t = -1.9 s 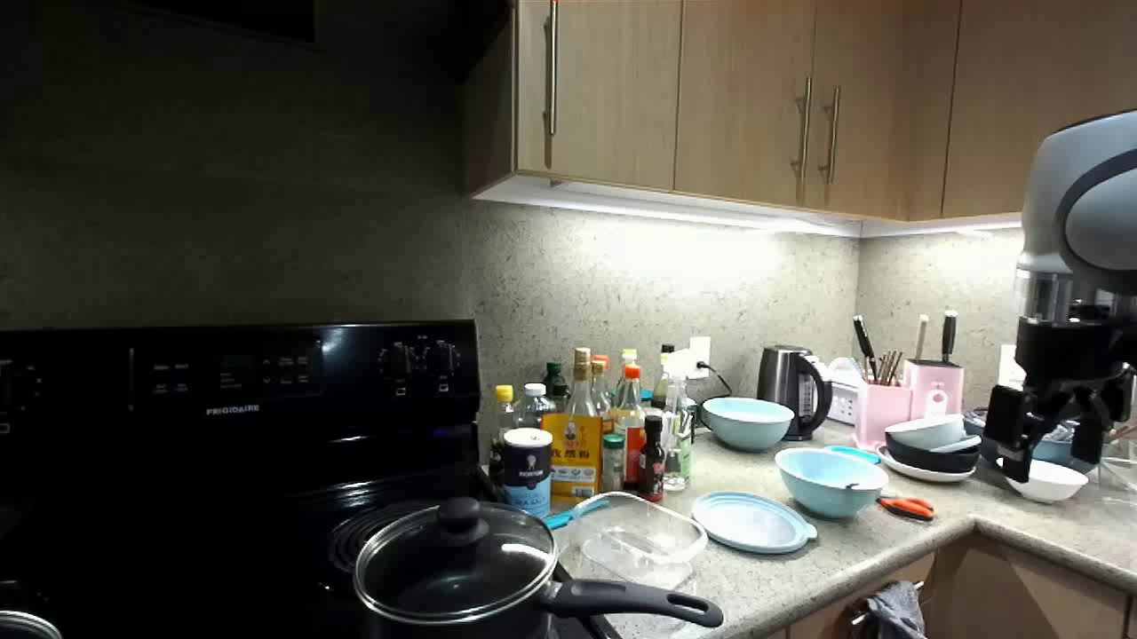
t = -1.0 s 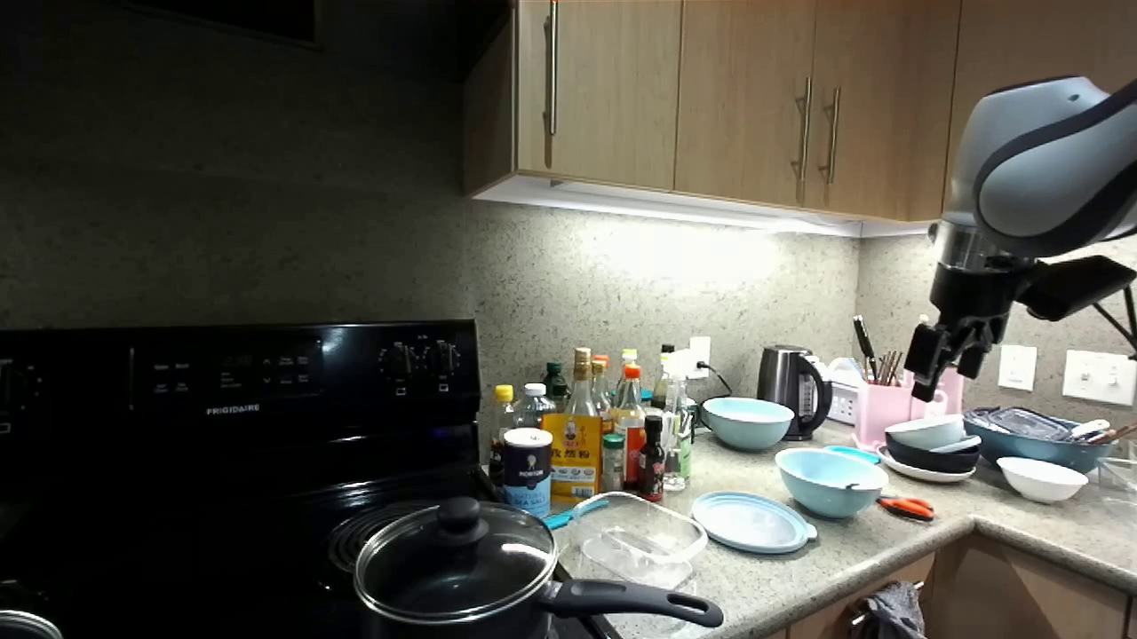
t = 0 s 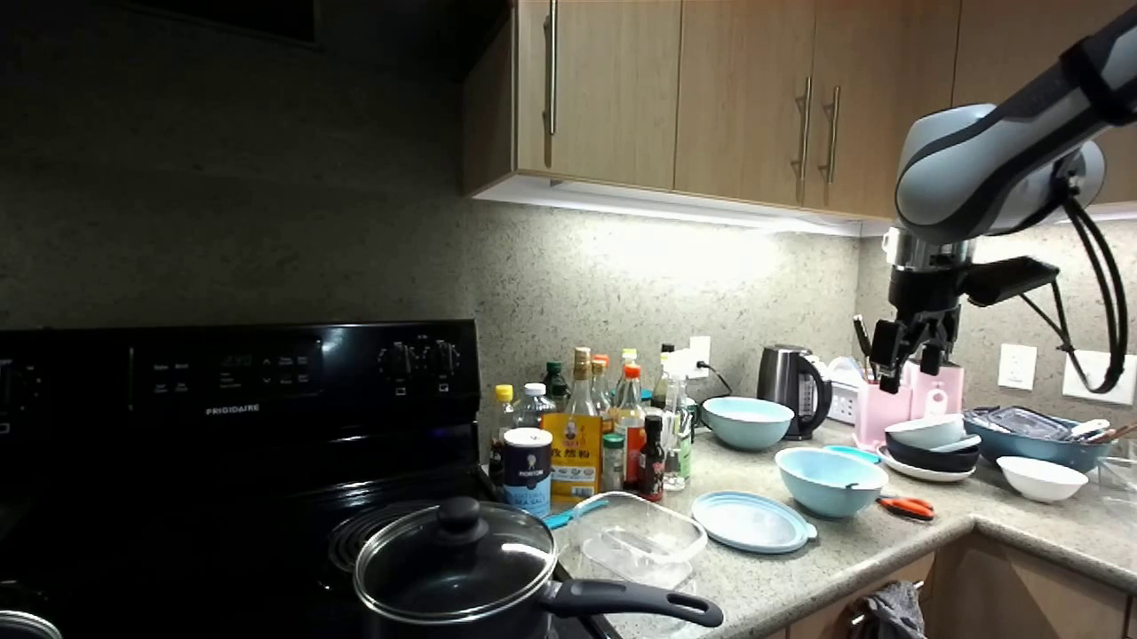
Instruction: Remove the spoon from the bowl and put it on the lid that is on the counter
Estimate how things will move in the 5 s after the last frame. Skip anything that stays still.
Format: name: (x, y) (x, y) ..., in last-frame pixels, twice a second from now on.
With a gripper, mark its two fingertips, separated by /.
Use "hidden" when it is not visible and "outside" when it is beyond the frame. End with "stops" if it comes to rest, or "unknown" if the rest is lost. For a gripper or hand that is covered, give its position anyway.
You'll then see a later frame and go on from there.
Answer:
gripper: (927, 375)/(890, 392) (907, 400)/(871, 419) (906, 407)/(871, 428) (881, 438)/(853, 454) (873, 470)/(847, 483) (903, 489)/(864, 495) (901, 503)/(852, 504) (869, 480)/(816, 476) (871, 471)/(817, 467) (874, 478)/(819, 473) (868, 481)/(816, 477)

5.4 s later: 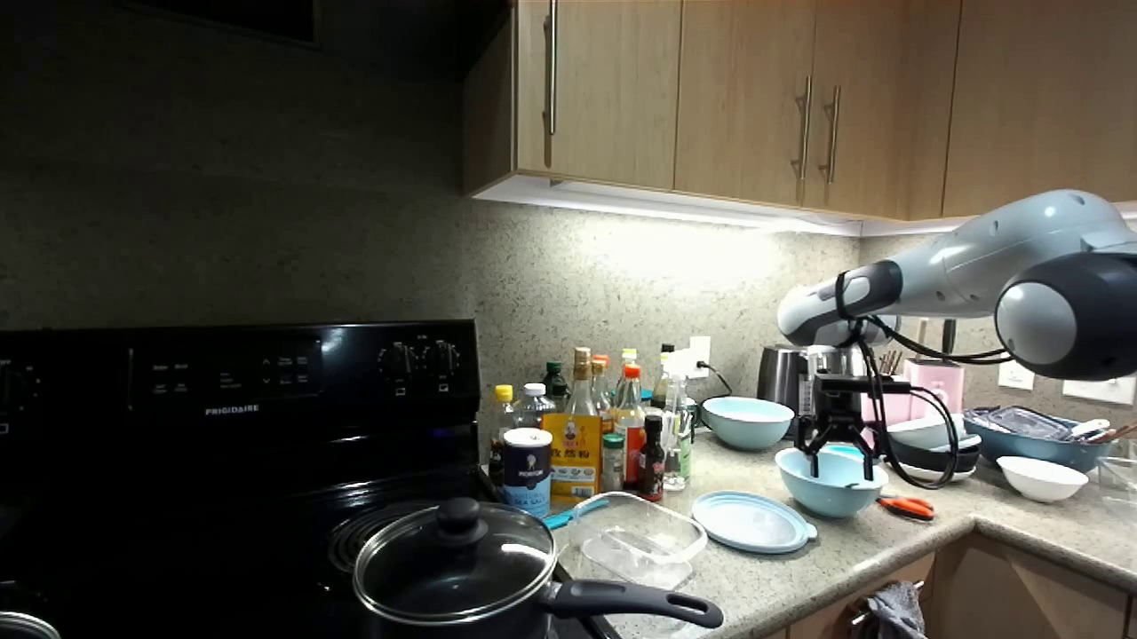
gripper: (869, 481)/(818, 479) (867, 487)/(840, 486) (857, 493)/(856, 493) (852, 487)/(849, 487) (856, 479)/(831, 477) (875, 484)/(824, 482) (885, 471)/(827, 470) (896, 466)/(836, 465) (887, 485)/(827, 485) (889, 494)/(828, 494) (885, 501)/(840, 501)

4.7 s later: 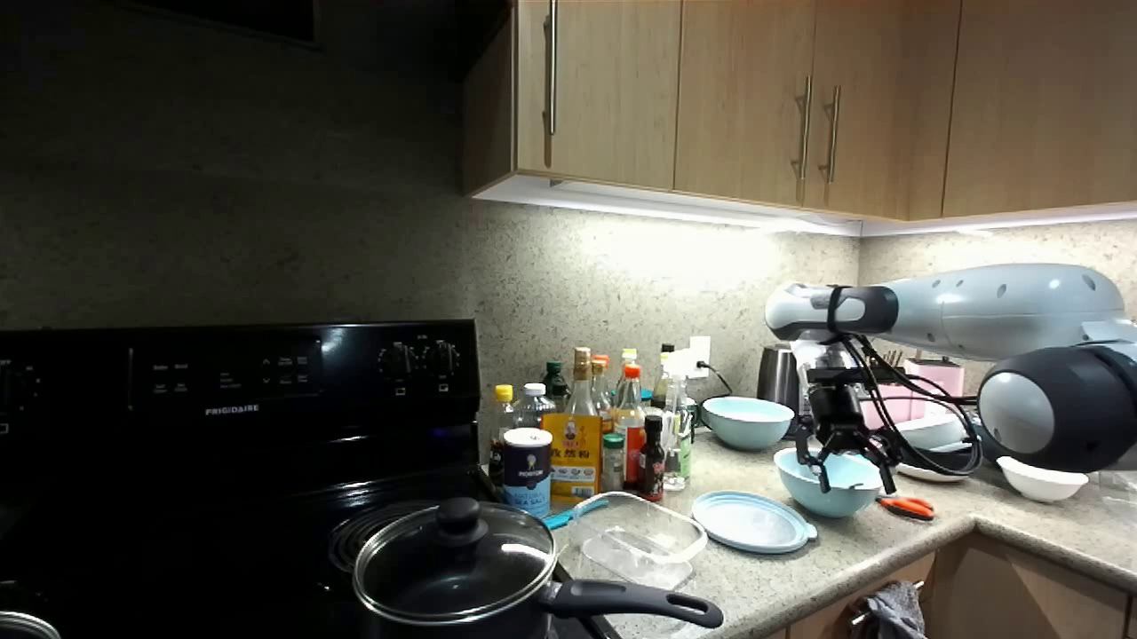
gripper: (891, 494)/(830, 494) (882, 504)/(844, 504) (890, 498)/(832, 499) (890, 498)/(833, 499) (889, 498)/(831, 498) (891, 501)/(842, 501) (879, 506)/(858, 506) (870, 507)/(866, 507) (864, 496)/(860, 496) (852, 467)/(849, 467) (842, 455)/(839, 455)

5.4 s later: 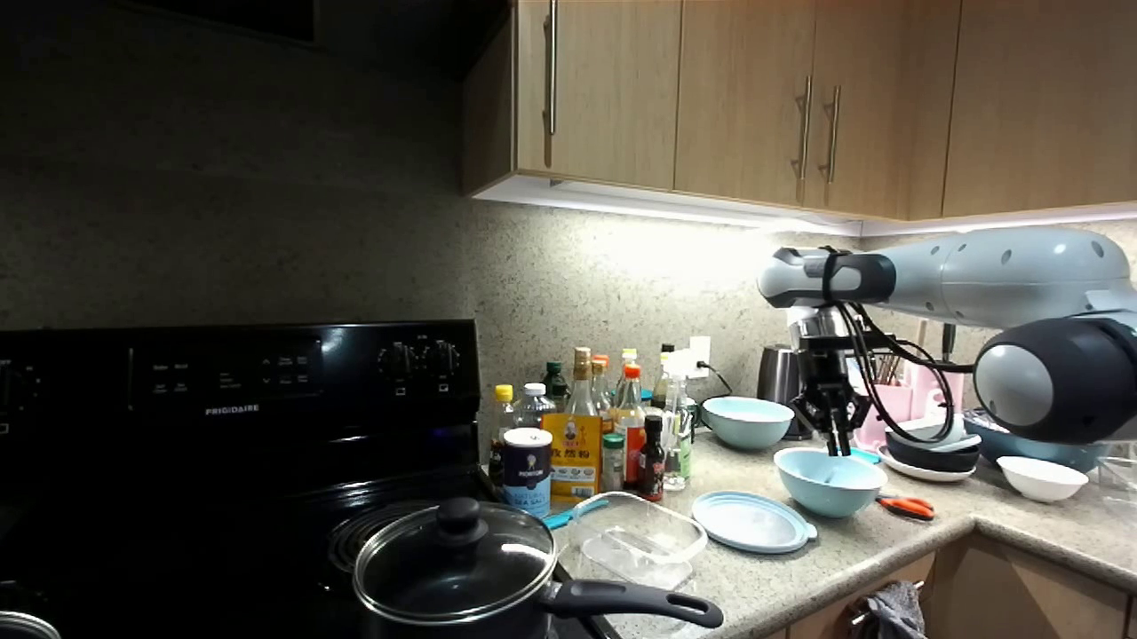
gripper: (847, 457)/(837, 458) (869, 455)/(832, 456) (889, 475)/(832, 477) (890, 493)/(832, 496) (864, 495)/(807, 494) (860, 496)/(802, 492) (867, 501)/(811, 495) (852, 509)/(824, 506) (855, 509)/(820, 505) (867, 504)/(811, 498) (871, 500)/(811, 494)

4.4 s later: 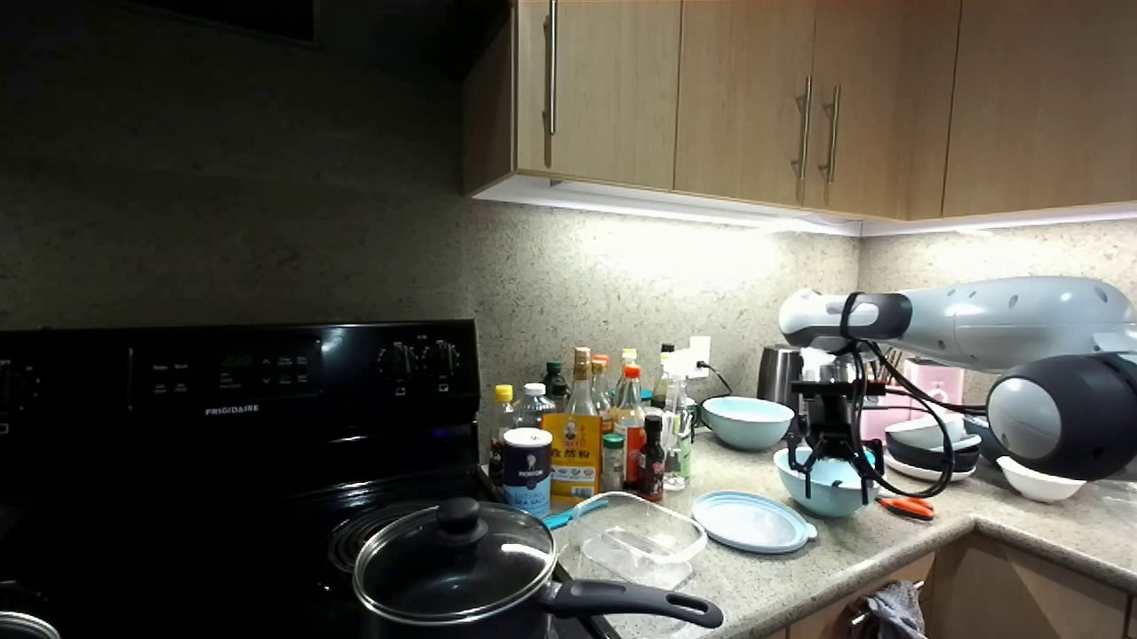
gripper: (864, 506)/(813, 501) (871, 501)/(811, 494) (863, 504)/(817, 499) (847, 505)/(832, 503) (839, 503)/(836, 503) (826, 482)/(823, 482) (805, 471)/(802, 471) (808, 470)/(807, 470) (818, 471)/(799, 471) (817, 478)/(772, 475) (821, 478)/(766, 471)

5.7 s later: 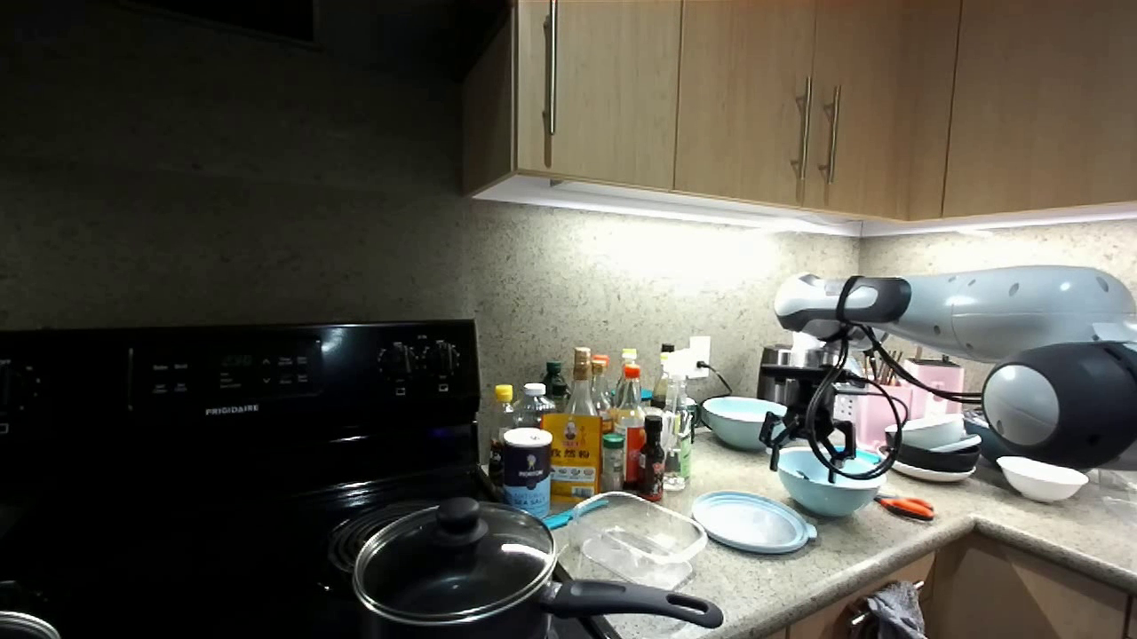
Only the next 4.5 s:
metal spoon: (817, 486) (817, 486) (817, 486) (817, 486) (817, 486) (818, 485) (819, 483) (806, 471) (776, 451) (745, 494)
gripper: (830, 484)/(777, 474) (814, 494)/(783, 487) (819, 493)/(790, 485) (827, 487)/(776, 474) (826, 485)/(778, 472) (811, 485)/(788, 479) (803, 484)/(795, 482) (789, 469)/(781, 467) (762, 448)/(755, 447) (742, 449)/(735, 448)

